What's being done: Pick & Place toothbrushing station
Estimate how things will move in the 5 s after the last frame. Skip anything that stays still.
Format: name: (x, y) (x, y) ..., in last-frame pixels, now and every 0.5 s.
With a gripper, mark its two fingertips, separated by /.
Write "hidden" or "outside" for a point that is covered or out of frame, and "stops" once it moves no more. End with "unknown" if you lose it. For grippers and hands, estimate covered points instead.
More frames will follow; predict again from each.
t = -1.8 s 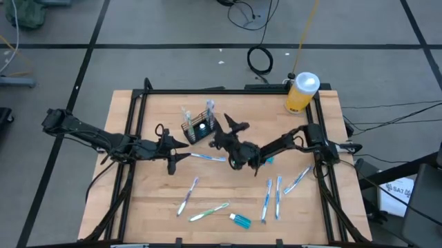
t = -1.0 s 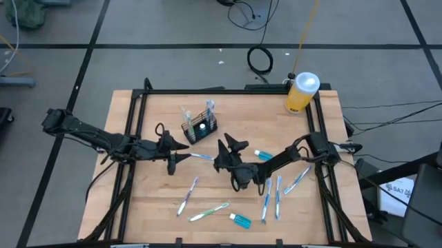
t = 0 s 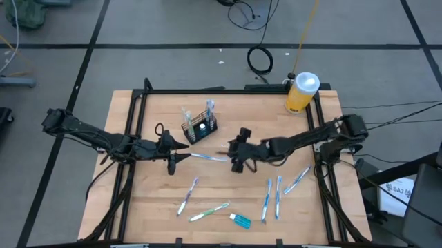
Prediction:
purple and white toothbrush: (188, 196) (188, 196) (188, 196) (188, 196) (189, 197) (189, 196) (183, 173) (178, 150) (173, 127) (173, 110) (186, 107)
robot's left gripper: (190, 147)/(191, 154) (195, 163)/(197, 170) (189, 178)/(193, 184) (191, 181)/(195, 188) (192, 179)/(197, 186) (194, 180)/(196, 183) (197, 171)/(198, 172) (179, 125)/(180, 126) (171, 114)/(172, 114) (172, 100)/(173, 100) (186, 96)/(187, 96)
robot's right gripper: (226, 153)/(228, 143) (236, 152)/(238, 143) stops

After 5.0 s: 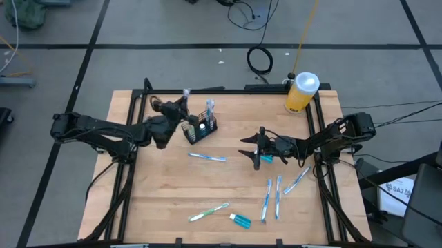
purple and white toothbrush: (186, 107) (186, 108) (186, 115) (186, 120) (187, 122) stops
robot's left gripper: (186, 96)/(187, 96) (186, 96)/(187, 97) (182, 105)/(183, 106) (182, 109)/(183, 109) (187, 115)/(188, 116) (187, 117)/(188, 118) (186, 115)/(190, 119) (180, 112)/(187, 117) (186, 123)/(190, 131) (187, 125)/(191, 133) (188, 126)/(191, 134)
robot's right gripper: (238, 150)/(240, 140) (238, 151)/(240, 142) (238, 150)/(240, 141) (238, 150)/(240, 141) (238, 150)/(240, 141) (238, 150)/(240, 141) (238, 150)/(240, 141) (238, 150)/(240, 141) (238, 151)/(240, 142) (251, 157)/(253, 147) (265, 159)/(269, 149)

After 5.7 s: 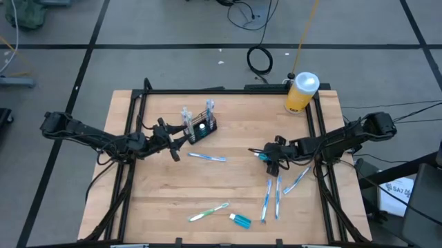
small teal mouthwash bottle: (264, 156) (247, 152) (233, 138) (228, 137) (227, 138) (227, 138) (225, 137) (217, 130) (203, 119) (196, 117) (196, 121)
robot's left gripper: (188, 126)/(191, 134) (190, 130)/(191, 139) (207, 135)/(208, 143) (216, 135)/(220, 144) (219, 133)/(224, 139) (220, 134)/(223, 138) (220, 135)/(223, 138) (211, 126)/(214, 131) (199, 110)/(202, 114) (192, 112)/(195, 116) (191, 115)/(194, 119)
robot's right gripper: (266, 163)/(269, 156) (244, 155)/(245, 148) (230, 137)/(232, 129) (225, 143)/(226, 135) (225, 143)/(227, 135) (225, 143)/(227, 135) (225, 143)/(227, 135) (224, 142)/(228, 132) stops

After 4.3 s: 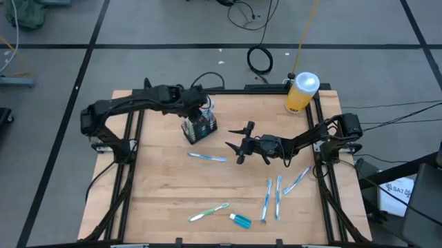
small teal mouthwash bottle: (196, 115) (196, 119) (197, 123) (196, 125) hidden (197, 123) (197, 123) (198, 124) (198, 125) stops
robot's left gripper: (195, 109)/(198, 113) (189, 115)/(193, 119) (190, 118)/(193, 122) (188, 122)/(191, 125) (194, 120)/(197, 124) (196, 117)/(199, 121) stops

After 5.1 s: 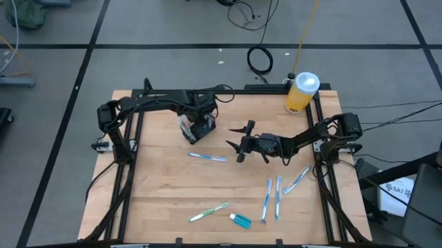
blue and white toothbrush: (207, 157) (207, 157) (207, 157) (207, 157) (207, 157) (207, 157) (207, 157) (207, 157) (210, 156) (215, 153) (220, 151)
robot's left gripper: (198, 117)/(201, 123) (197, 114)/(201, 121) (187, 123)/(189, 131) (184, 144)/(186, 152) (195, 163)/(195, 171) stops
robot's right gripper: (226, 140)/(229, 130) (226, 140)/(229, 130) (226, 141)/(229, 131) (226, 141)/(229, 131) (225, 144)/(228, 135) (228, 160)/(230, 153) (229, 158)/(232, 152) (224, 163)/(227, 157) (224, 163)/(226, 160) (225, 162)/(225, 162) (229, 155)/(229, 155)

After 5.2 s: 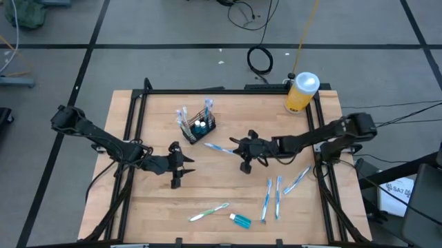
blue and white toothbrush: (222, 149) (232, 143) (241, 147) (245, 148) (246, 149) (247, 149) (248, 149) (248, 149) (229, 141) (213, 132) (206, 123)
robot's left gripper: (195, 162)/(195, 170) (195, 159)/(196, 167) (195, 159)/(196, 167) (195, 159)/(196, 167) (195, 159)/(196, 167) (195, 159)/(196, 167) (195, 159)/(196, 167) (195, 159)/(196, 167) (195, 160)/(195, 168) (184, 153)/(185, 161) (184, 154)/(185, 162)
robot's right gripper: (233, 151)/(233, 151) (228, 130)/(228, 130) (223, 114)/(223, 114) (244, 141)/(246, 134) (258, 152)/(259, 143) (259, 154)/(261, 145) (264, 156)/(265, 148) (263, 155)/(264, 152) (246, 143)/(246, 141) (227, 124)/(227, 122) (216, 113)/(216, 113)

